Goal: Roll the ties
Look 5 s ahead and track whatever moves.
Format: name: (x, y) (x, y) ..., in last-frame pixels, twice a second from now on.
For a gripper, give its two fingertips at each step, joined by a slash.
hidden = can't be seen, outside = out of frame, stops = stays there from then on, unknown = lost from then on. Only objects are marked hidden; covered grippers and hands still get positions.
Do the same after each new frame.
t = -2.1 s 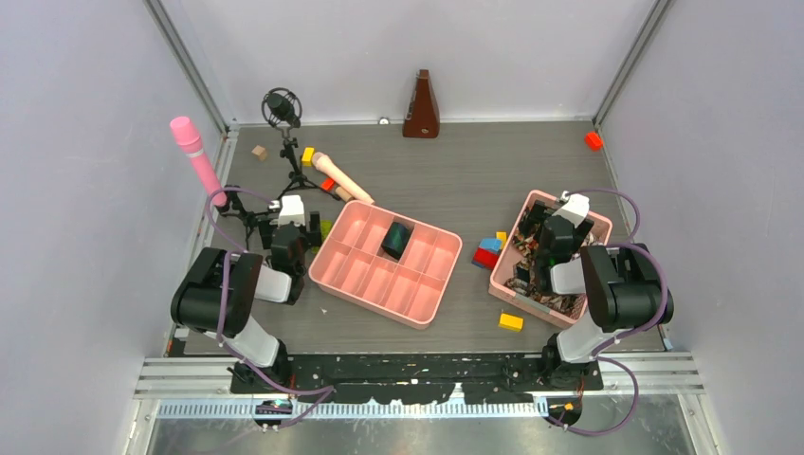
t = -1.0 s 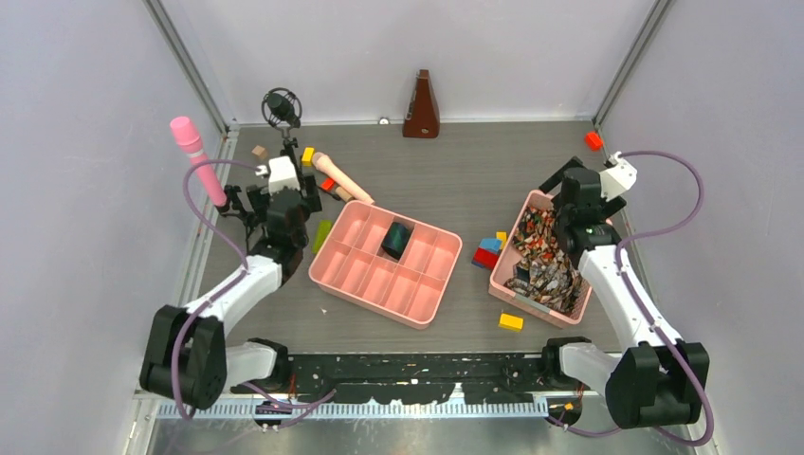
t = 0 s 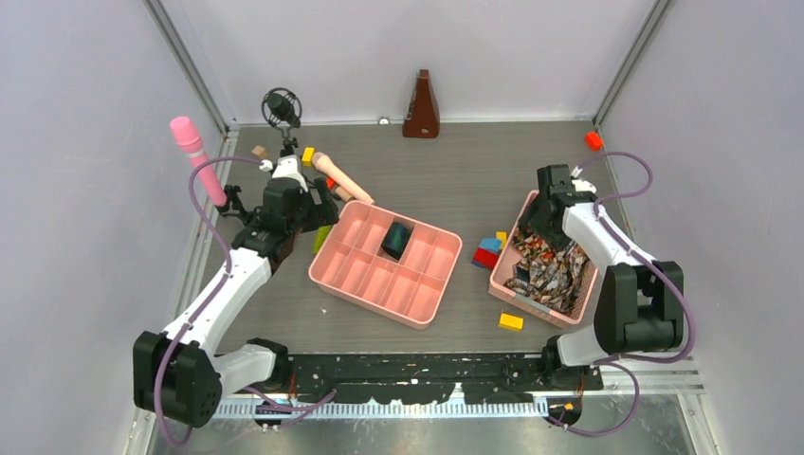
orange floral tie: (538, 239) (538, 239) (542, 234) (542, 225) (548, 193) (501, 171) (494, 181) (496, 189) (509, 184) (526, 163) (532, 130)
pink divided tray: (386, 263) (386, 263) (386, 263) (386, 263) (386, 263) (386, 263) (386, 263) (392, 254) (416, 218) (437, 178) (435, 178)
dark green rolled tie: (397, 239) (397, 239) (397, 239) (397, 239) (397, 239) (397, 239) (397, 239) (402, 231) (420, 197) (440, 158) (440, 156)
robot's left gripper: (304, 214)/(336, 207) (309, 215)/(340, 209) (312, 212)/(342, 206) (321, 200)/(350, 195) (352, 184)/(379, 188) (340, 219)/(362, 218) (326, 306)/(348, 299) (344, 319)/(364, 314) (382, 267)/(406, 265) (400, 209)/(423, 207) (469, 275)/(487, 289)
robot's right gripper: (530, 228)/(553, 245) (534, 237)/(544, 244) (550, 225)/(551, 225) (569, 182)/(569, 182) (561, 136)/(561, 137) (510, 102)/(511, 102) (492, 121)/(493, 121) (505, 126)/(505, 126) (517, 120)/(518, 120) (550, 82)/(550, 83) (577, 13)/(578, 13)

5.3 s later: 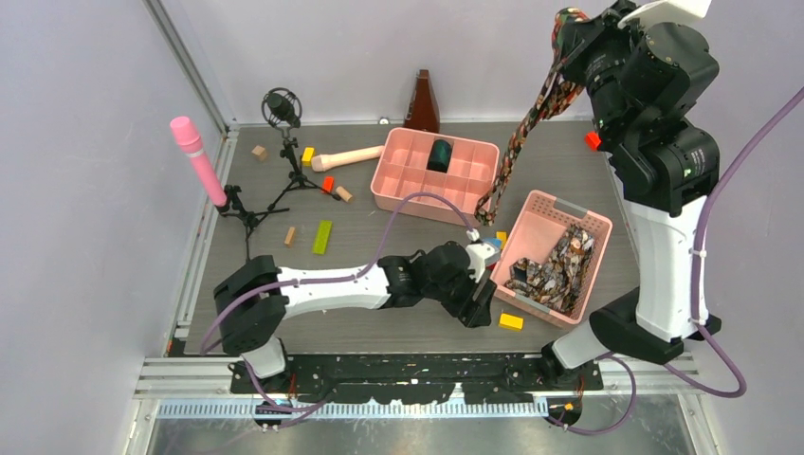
orange floral tie: (535, 113) (556, 125) (567, 124) (555, 128) (533, 135) (511, 142) (482, 170) (459, 193) (455, 204) (455, 210) (456, 216)
pink perforated basket: (550, 258) (577, 244) (593, 219) (592, 209) stops
grey-brown patterned tie: (554, 273) (580, 258) (590, 234) (584, 224) stops
robot's left gripper: (474, 304)/(490, 320) (520, 287)/(538, 301) (524, 216)/(544, 228) (509, 244)/(527, 261) (468, 244)/(488, 266) (449, 224)/(471, 247) (427, 207)/(445, 238) (408, 191)/(429, 229) (401, 178)/(427, 216) (403, 157)/(428, 197) (410, 131)/(433, 174)
robot's right gripper: (569, 26)/(570, 26) (584, 50)/(585, 51) (585, 61)/(585, 61) (606, 65)/(607, 65) (561, 63)/(562, 63) (519, 73)/(520, 73) (478, 99)/(478, 98) (450, 133)/(450, 133) (444, 144)/(444, 144) (444, 152)/(444, 151) (447, 161)/(447, 161)

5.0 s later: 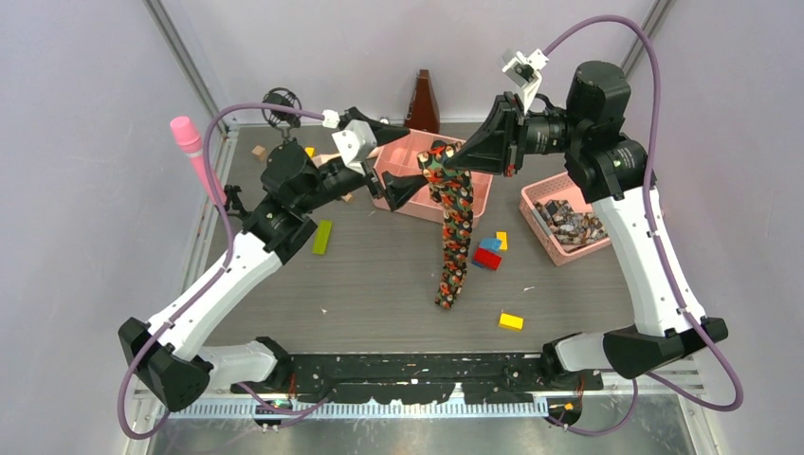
orange floral tie: (456, 216) (440, 193) (422, 166) (404, 141) (408, 161) (411, 173) (414, 180) (433, 190) (472, 224) (493, 273) (499, 291)
robot's left gripper: (410, 131)/(433, 174) (429, 134)/(442, 167) (431, 144)/(432, 145) (402, 66)/(404, 67) (399, 97)/(401, 98) (399, 111)/(401, 112) (408, 126)/(410, 127) (380, 141)/(414, 156) (354, 189)/(393, 195) (379, 223)/(411, 226) (397, 234)/(425, 237)
robot's right gripper: (447, 161)/(447, 161) (444, 165)/(444, 165) (447, 154)/(451, 143) (435, 153)/(461, 138) (396, 155)/(432, 143) (399, 126)/(435, 121) (416, 120)/(419, 120) (436, 120)/(437, 120) (511, 169)/(511, 170) (537, 227)/(538, 227) (552, 254)/(552, 254)

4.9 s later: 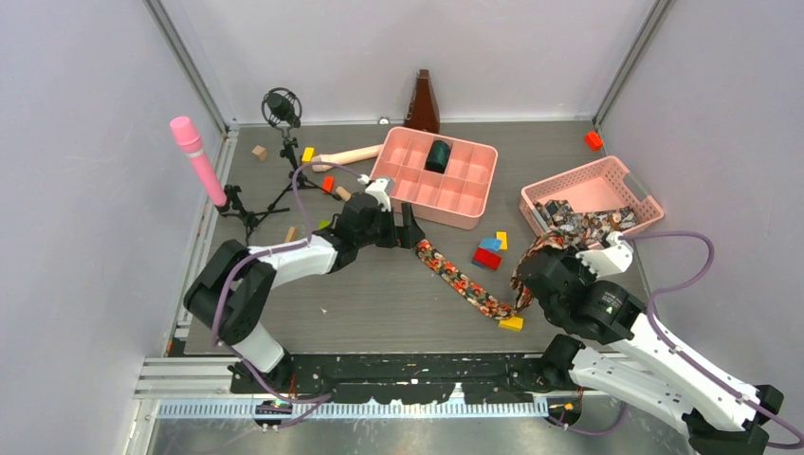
orange floral tie: (499, 290) (501, 292) (501, 292) (497, 281) (491, 274) (484, 273) (479, 272) (472, 269) (465, 266) (461, 268) (457, 270)
robot's left gripper: (395, 232)/(424, 234) (407, 243)/(429, 245) (419, 250)/(423, 250) (406, 224)/(407, 224) (396, 229)/(397, 229) (390, 223)/(391, 223) (388, 222)/(389, 222) (384, 221)/(385, 221) (368, 215)/(369, 215) (354, 218)/(355, 218) (343, 221)/(344, 221)
robot's right gripper: (551, 251)/(551, 252) (555, 257)/(555, 258) (555, 258)/(556, 259) (560, 254)/(561, 255) (559, 251)/(573, 272) (550, 245)/(568, 264) (512, 231)/(535, 243) (520, 263)/(525, 266) (536, 280)/(537, 281) (549, 291)/(550, 292) (556, 297)/(557, 298)

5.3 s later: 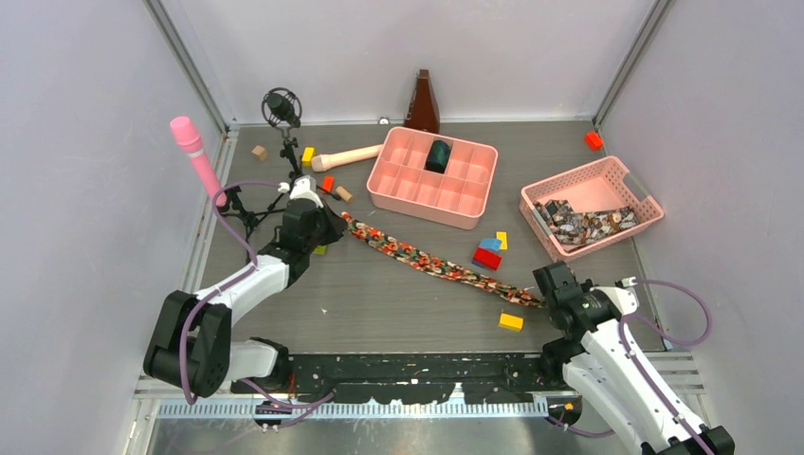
orange floral tie: (455, 271) (459, 274) (463, 277) (465, 278) (465, 277) (466, 276) (473, 272) (491, 280) (497, 286) stops
robot's left gripper: (343, 222)/(344, 221) (340, 227)/(342, 227) (345, 234)/(346, 233) (348, 232)/(349, 231) (347, 231)/(348, 231) (344, 227)/(345, 227) (348, 219)/(349, 219) (366, 230)/(367, 230) (358, 238)/(369, 234) (348, 239)/(368, 231) (334, 219)/(360, 210)
robot's right gripper: (566, 301)/(566, 302) (564, 307)/(565, 310) (559, 271)/(567, 290) (508, 277)/(523, 290) (504, 288)/(518, 300) (506, 294)/(508, 296) (523, 292)/(524, 293) (545, 300)/(546, 302) (542, 303)/(547, 309) (536, 289)/(553, 308) (520, 246)/(536, 260)

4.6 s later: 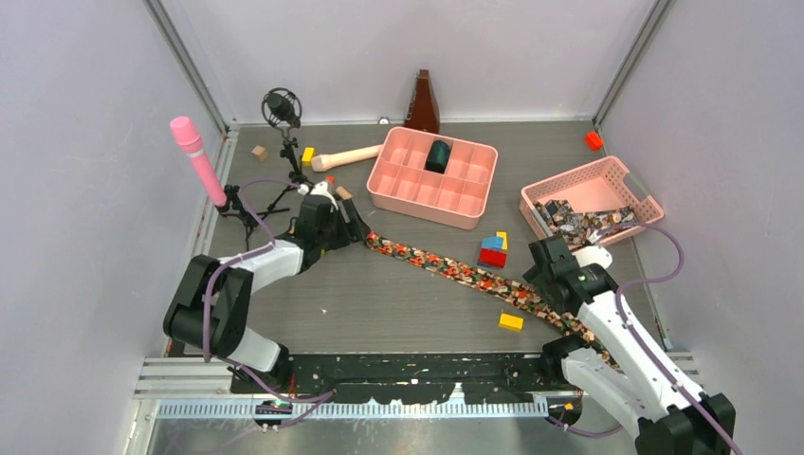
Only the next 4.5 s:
robot's left gripper: (346, 236)/(368, 228) (330, 221)/(356, 212) (317, 227)/(340, 218) (319, 229)/(332, 223) (319, 229)/(332, 223) (319, 229)/(332, 223) (319, 229)/(335, 222) (335, 231)/(348, 226) (347, 239)/(358, 233) (352, 240)/(363, 235)
robot's right gripper: (535, 280)/(554, 300) (500, 233)/(514, 244) (396, 225)/(397, 225) (372, 228)/(372, 228) (367, 231)/(368, 231) (367, 239)/(367, 239) (363, 227)/(363, 227) (377, 229)/(377, 229) (382, 241)/(382, 241) (382, 248)/(382, 248)

